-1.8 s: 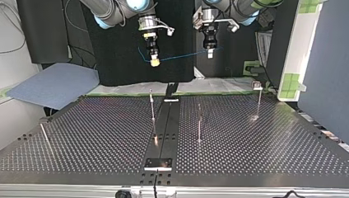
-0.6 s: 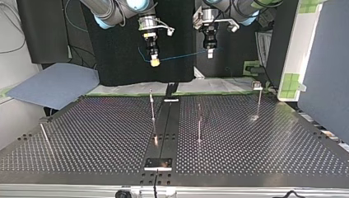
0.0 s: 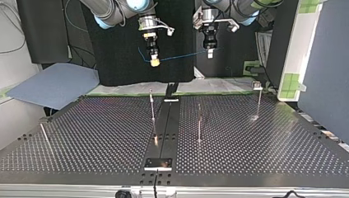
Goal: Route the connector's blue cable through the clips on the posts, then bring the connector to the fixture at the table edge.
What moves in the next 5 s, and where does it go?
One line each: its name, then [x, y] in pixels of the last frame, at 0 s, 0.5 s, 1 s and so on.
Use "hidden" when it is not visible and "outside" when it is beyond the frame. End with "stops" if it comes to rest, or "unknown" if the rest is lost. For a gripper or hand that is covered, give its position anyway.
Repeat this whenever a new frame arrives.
blue cable with connector: [176, 57] [176, 57] [176, 57] [176, 57] [176, 57] [177, 54] [178, 50] [178, 47] [179, 53] [180, 64] [181, 77]
robot's left gripper: [210, 57] [210, 57] [210, 57] [210, 57] [210, 57] [210, 57] [208, 56] [208, 54] [209, 59] [216, 66] [222, 80]
robot's right gripper: [156, 63] [156, 63] [156, 63] [156, 63] [156, 63] [158, 58] [158, 55] [158, 51] [160, 56] [159, 68] [151, 82]

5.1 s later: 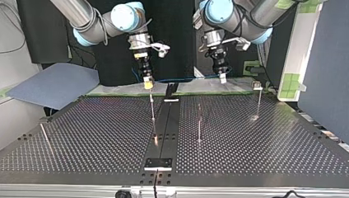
blue cable with connector: [181, 79] [179, 91] [177, 94] [175, 98] [174, 101] [172, 103] [172, 103] [172, 103] [173, 104] [173, 110] [174, 112]
robot's left gripper: [223, 83] [228, 95] [225, 102] [224, 107] [223, 110] [222, 115] [221, 115] [221, 120] [219, 122] [220, 127] [219, 131]
robot's right gripper: [150, 84] [138, 95] [139, 98] [136, 102] [135, 103] [133, 104] [132, 104] [131, 105] [132, 106] [131, 112] [132, 119]

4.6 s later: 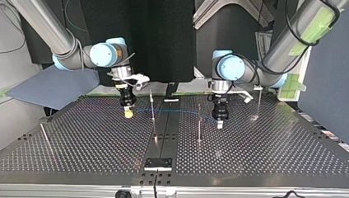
robot's left gripper: [220, 128] [219, 132] [223, 135] [223, 136] [223, 135] [223, 133] [223, 127] [220, 123] [215, 110] [211, 96] [209, 97]
robot's right gripper: [131, 113] [131, 122] stops

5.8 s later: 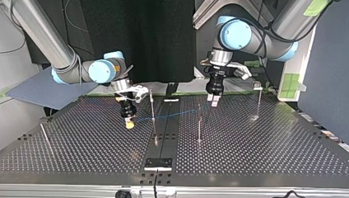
robot's left gripper: [212, 103] [210, 101] [206, 98] [208, 98] [205, 97] [191, 97] [175, 96] [174, 103] [183, 106] [185, 98] [182, 104]

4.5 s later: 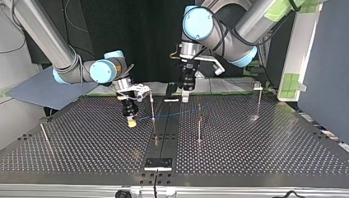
robot's left gripper: [185, 98] [182, 104] [187, 107] [185, 114] [186, 113] [190, 118] [189, 122] [192, 123] [191, 122] [184, 118] [188, 118]

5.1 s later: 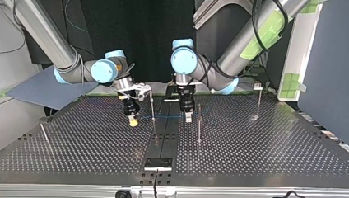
blue cable with connector: [171, 117] [171, 117] [171, 117] [171, 115] [170, 112] [171, 112] [171, 113] [171, 114] [171, 113] [171, 111] [171, 106]
robot's left gripper: [188, 118] [187, 119] [186, 119] [184, 117] [180, 114] [182, 114] [182, 118] [181, 121] [181, 121] [178, 117] [179, 109]
robot's right gripper: [136, 121] [136, 120] [136, 120] [135, 118] [135, 117] [135, 117] [136, 117] [136, 117] [136, 117] [135, 115] [134, 111]

